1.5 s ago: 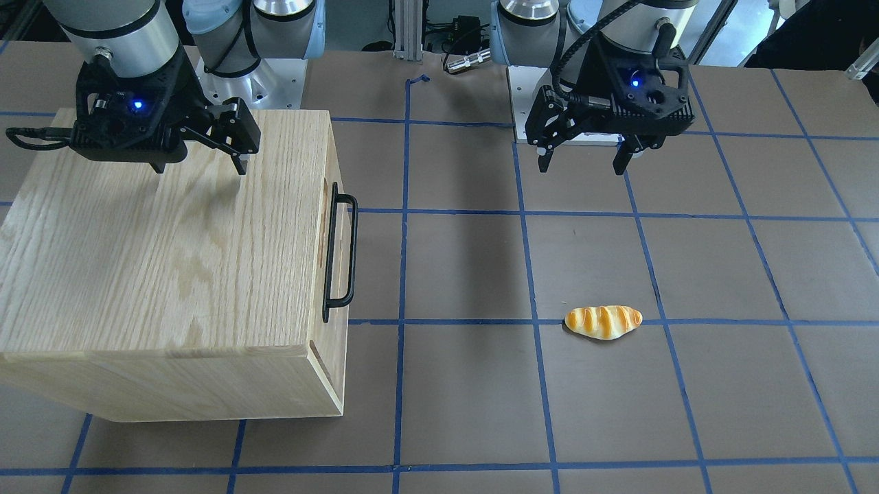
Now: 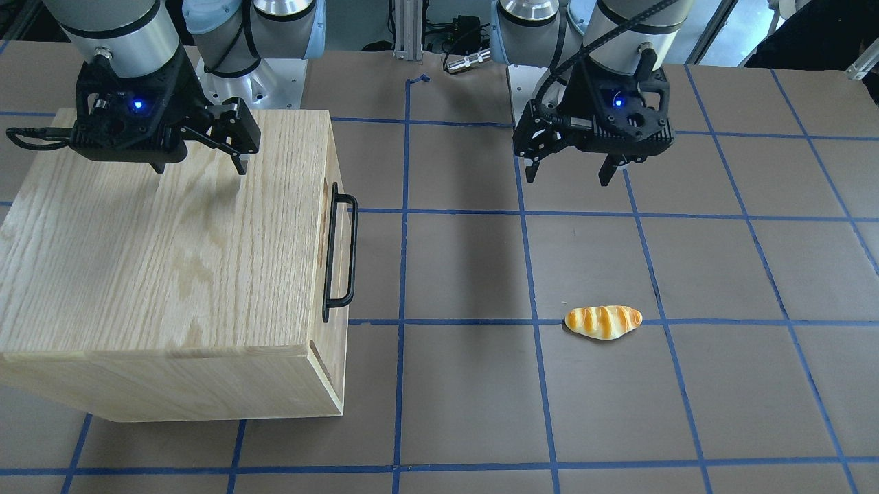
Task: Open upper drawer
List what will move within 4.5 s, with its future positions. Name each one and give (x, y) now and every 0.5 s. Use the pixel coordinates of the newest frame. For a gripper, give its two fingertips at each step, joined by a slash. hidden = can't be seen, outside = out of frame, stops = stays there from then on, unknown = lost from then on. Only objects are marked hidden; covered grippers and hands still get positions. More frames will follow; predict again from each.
wooden upper drawer with black handle: (250, 251) (250, 251) (250, 251) (252, 251) (263, 251) (304, 251) (350, 251) (396, 251) (407, 251) (407, 251)
right gripper: (530, 181)/(604, 185) (459, 210)/(530, 221) (387, 239)/(455, 258) (347, 255)/(412, 277) (356, 259)/(420, 281) (405, 255)/(469, 273) (463, 249)/(526, 263) (520, 244)/(583, 253) (554, 213)/(621, 218) (578, 180)/(650, 181)

